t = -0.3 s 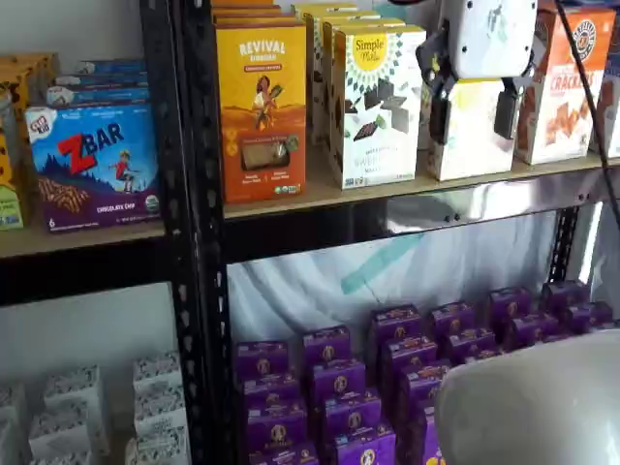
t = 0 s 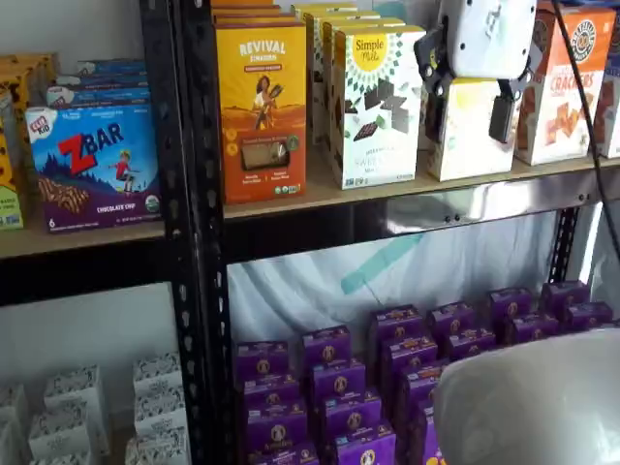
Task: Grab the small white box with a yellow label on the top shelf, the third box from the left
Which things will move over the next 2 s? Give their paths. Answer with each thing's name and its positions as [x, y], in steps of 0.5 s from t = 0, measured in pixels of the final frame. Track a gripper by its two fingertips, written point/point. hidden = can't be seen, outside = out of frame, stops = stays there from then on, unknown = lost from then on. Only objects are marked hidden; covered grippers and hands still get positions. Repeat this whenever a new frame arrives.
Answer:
white gripper with black fingers: [434, 141]/[500, 140] [441, 132]/[503, 126] [446, 123]/[505, 113] [452, 114]/[507, 106] [457, 109]/[511, 103]

